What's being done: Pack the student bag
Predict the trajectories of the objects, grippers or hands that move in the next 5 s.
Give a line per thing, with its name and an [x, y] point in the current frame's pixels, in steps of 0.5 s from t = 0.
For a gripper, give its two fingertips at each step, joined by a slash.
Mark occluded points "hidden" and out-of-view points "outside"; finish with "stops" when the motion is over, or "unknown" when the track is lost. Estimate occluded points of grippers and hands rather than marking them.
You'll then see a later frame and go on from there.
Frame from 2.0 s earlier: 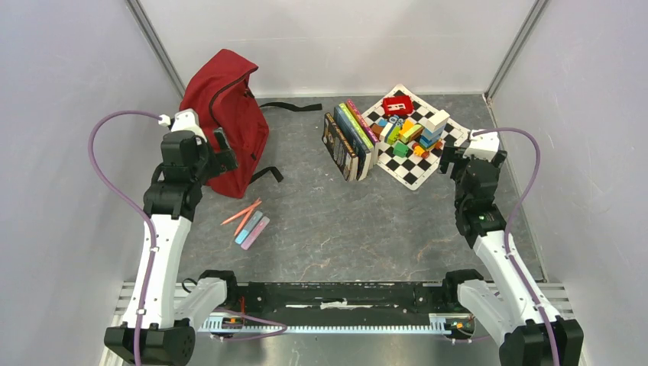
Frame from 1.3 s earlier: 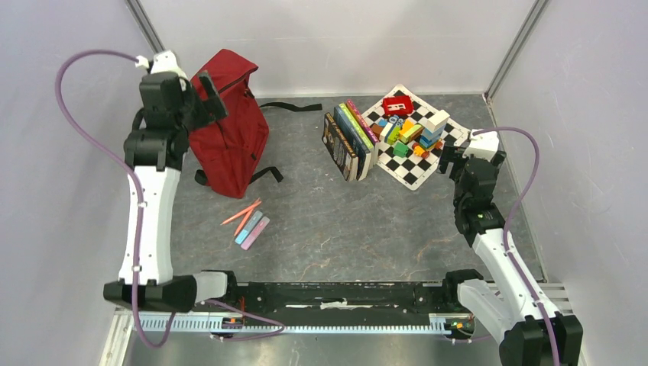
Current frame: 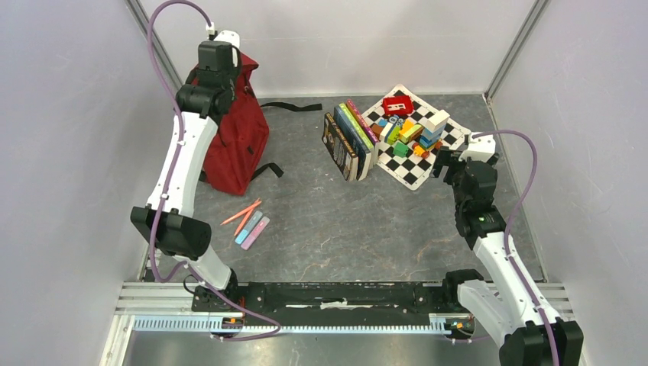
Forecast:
red backpack: [228, 122] [261, 105] [265, 134] [264, 171] [265, 183] [265, 183] [268, 170] [271, 156] stops
robot's left gripper: [218, 87]/[218, 87] [234, 62]/[234, 62] [234, 88]/[234, 88] [245, 127]/[245, 127] [246, 140]/[246, 140] [245, 141]/[245, 141] [238, 113]/[238, 113] [234, 106]/[246, 109] [216, 136]/[249, 142] [273, 188]/[291, 190] [298, 188]/[310, 189]
robot's right gripper: [439, 156]/[469, 159] [431, 152]/[462, 152] [403, 142]/[429, 130] [350, 168]/[365, 143] [329, 177]/[341, 151] [318, 156]/[326, 141] [315, 138]/[315, 138] [302, 158]/[302, 158] stops

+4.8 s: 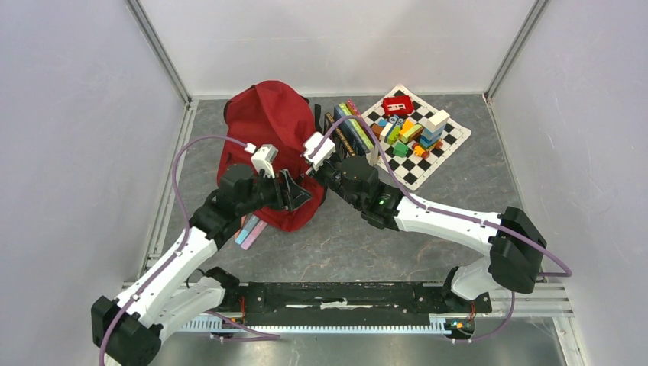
red backpack: [272, 157] [272, 157] [271, 158] [271, 158] [281, 155] [280, 171] [274, 186] [269, 197] [267, 198] stops
robot's left gripper: [297, 192]/[311, 194] [298, 186]/[309, 187] [303, 181]/[303, 181] [297, 171]/[297, 171] [295, 167]/[295, 167] [288, 166]/[288, 166] [267, 173]/[267, 173] [247, 192]/[276, 197] [225, 199]/[254, 187] [209, 224]/[229, 202] [223, 233]/[240, 211]
robot's right gripper: [304, 154]/[304, 154] [304, 154]/[304, 154] [301, 156]/[301, 156] [299, 158]/[299, 158] [300, 171]/[312, 153] [303, 178]/[320, 152] [308, 165]/[330, 140] [306, 171]/[325, 146] [289, 206]/[298, 181] [269, 230]/[274, 211] [271, 236]/[275, 227]

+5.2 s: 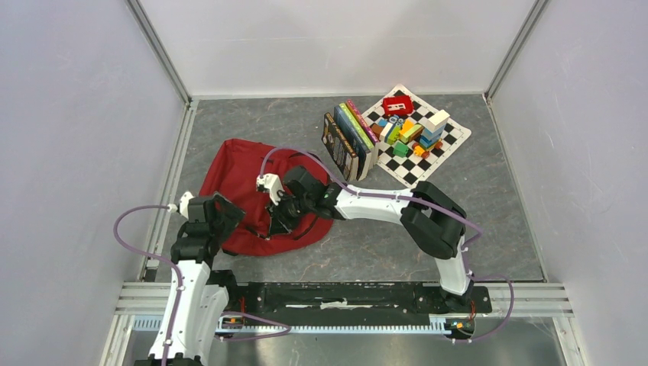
robot's left gripper: [224, 233]/[241, 211] [226, 233]/[242, 212] [225, 231]/[241, 210] [226, 231]/[241, 210] [228, 233]/[241, 210] [232, 234]/[242, 214] [234, 227]/[234, 227] [226, 224]/[226, 224] [224, 223]/[224, 223] [206, 209]/[225, 188] [274, 195]/[297, 196]
robot's right gripper: [270, 233]/[271, 231] [270, 227]/[270, 227] [267, 229]/[272, 220] [269, 233]/[272, 227] [270, 230]/[270, 230] [261, 219]/[261, 219] [284, 223]/[284, 223] [312, 216]/[312, 216] [330, 202]/[330, 202] [325, 208]/[325, 208] [324, 203]/[324, 203]

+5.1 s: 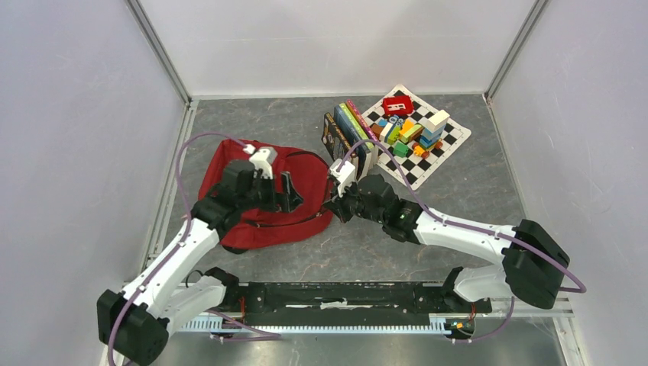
robot's left gripper: [279, 196]/[302, 199] [300, 204]/[315, 212] [308, 212]/[316, 217] [310, 212]/[310, 212] [302, 212]/[302, 212] [293, 221]/[293, 221] [292, 202]/[316, 207] [305, 198]/[326, 200] [316, 204]/[322, 205] [314, 206]/[314, 206] [306, 214]/[306, 214]
robot's right gripper: [324, 203]/[324, 203] [322, 199]/[322, 199] [322, 198]/[322, 198] [325, 194]/[325, 194] [331, 175]/[331, 175] [324, 165]/[324, 165] [317, 168]/[317, 168] [318, 168]/[318, 168] [319, 169]/[319, 169] [327, 164]/[327, 164] [324, 154]/[324, 154]

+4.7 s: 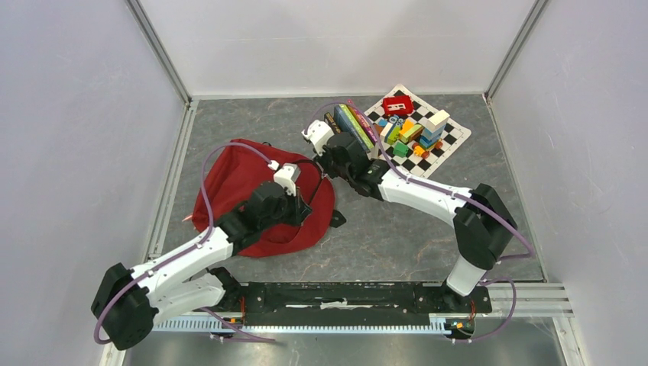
red backpack: [262, 199] [260, 203] [260, 203] [260, 203] [263, 208] [262, 210] stops
robot's left gripper: [311, 210]/[311, 210] [304, 220]/[304, 220] [295, 211]/[317, 215] [316, 198]/[317, 198] [312, 208]/[312, 208] [307, 214]/[307, 214] [306, 214]/[306, 214] [297, 205]/[316, 210] [290, 226]/[310, 231] [295, 232]/[312, 236] [294, 230]/[309, 234]
robot's right gripper: [326, 157]/[326, 157] [320, 156]/[320, 156] [313, 160]/[313, 160] [315, 159]/[315, 159] [318, 158]/[318, 158] [310, 165]/[310, 165] [303, 164]/[303, 164] [295, 147]/[312, 134] [329, 179]/[350, 167] [341, 198]/[360, 190] [341, 199]/[359, 191]

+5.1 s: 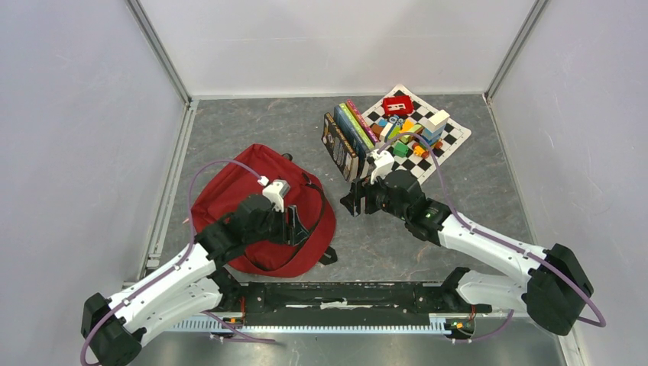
red backpack: [265, 212] [265, 212] [265, 212] [265, 212] [272, 212] [275, 209] [274, 204] [274, 201] [275, 200] [277, 198] [277, 193]
black illustrated book: [339, 147] [339, 147] [339, 147] [339, 147] [339, 147] [339, 147] [339, 147] [338, 147] [334, 147] [337, 139] [338, 168]
robot's left gripper: [293, 229]/[308, 232] [294, 233]/[307, 235] [298, 236]/[311, 239] [305, 245]/[311, 246] [293, 198]/[293, 198] [268, 175]/[268, 175] [263, 164]/[263, 164] [262, 162]/[262, 162] [255, 158]/[255, 158] [263, 154]/[263, 154] [266, 143]/[266, 143]
robot's right gripper: [341, 199]/[359, 190] [342, 197]/[359, 188] [344, 199]/[362, 190] [348, 198]/[367, 188] [344, 172]/[363, 158] [329, 151]/[345, 140] [333, 145]/[346, 138] [334, 148]/[347, 140] [331, 149]/[339, 144] [331, 135]/[333, 134] [346, 151]/[349, 149]

